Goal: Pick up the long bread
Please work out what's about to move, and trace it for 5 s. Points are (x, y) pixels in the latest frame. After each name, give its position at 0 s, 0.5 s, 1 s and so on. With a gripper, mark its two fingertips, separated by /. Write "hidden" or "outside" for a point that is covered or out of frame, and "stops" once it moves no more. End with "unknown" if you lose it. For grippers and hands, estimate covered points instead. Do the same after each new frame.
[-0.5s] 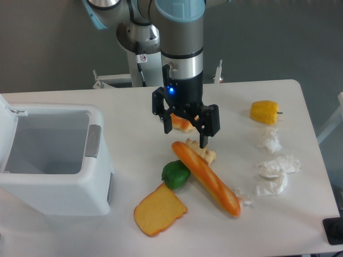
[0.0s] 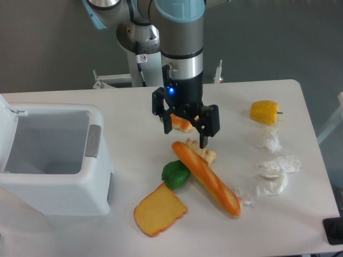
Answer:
gripper: (202, 146)/(170, 132) (196, 148)/(164, 134) (186, 145)/(157, 130) (180, 141)/(150, 128) (180, 139)/(148, 132) (182, 142)/(150, 138) (185, 147)/(154, 146) (195, 144)/(164, 145) (204, 140)/(174, 144) (205, 144)/(177, 149) (203, 147)/(176, 151)

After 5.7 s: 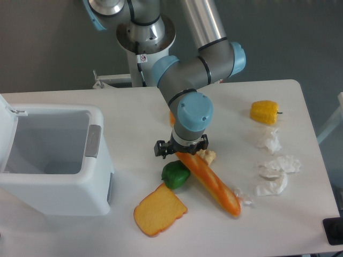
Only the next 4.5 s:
long baguette bread: (206, 179) (206, 179) (207, 179) (207, 180) (206, 187) (207, 194) (212, 198) (200, 195) (170, 189) (162, 186)
small crumpled white paper: (242, 198) (242, 198) (242, 198) (240, 200) (234, 209) (232, 216) stops
gripper: (192, 152)/(164, 156) (195, 151)/(167, 155) (196, 151)/(169, 154) (194, 152)/(172, 154) (185, 153)/(183, 154) (187, 157)/(187, 157) (196, 152)/(196, 152) (190, 142)/(190, 142) (171, 137)/(171, 137) (170, 132)/(170, 132)

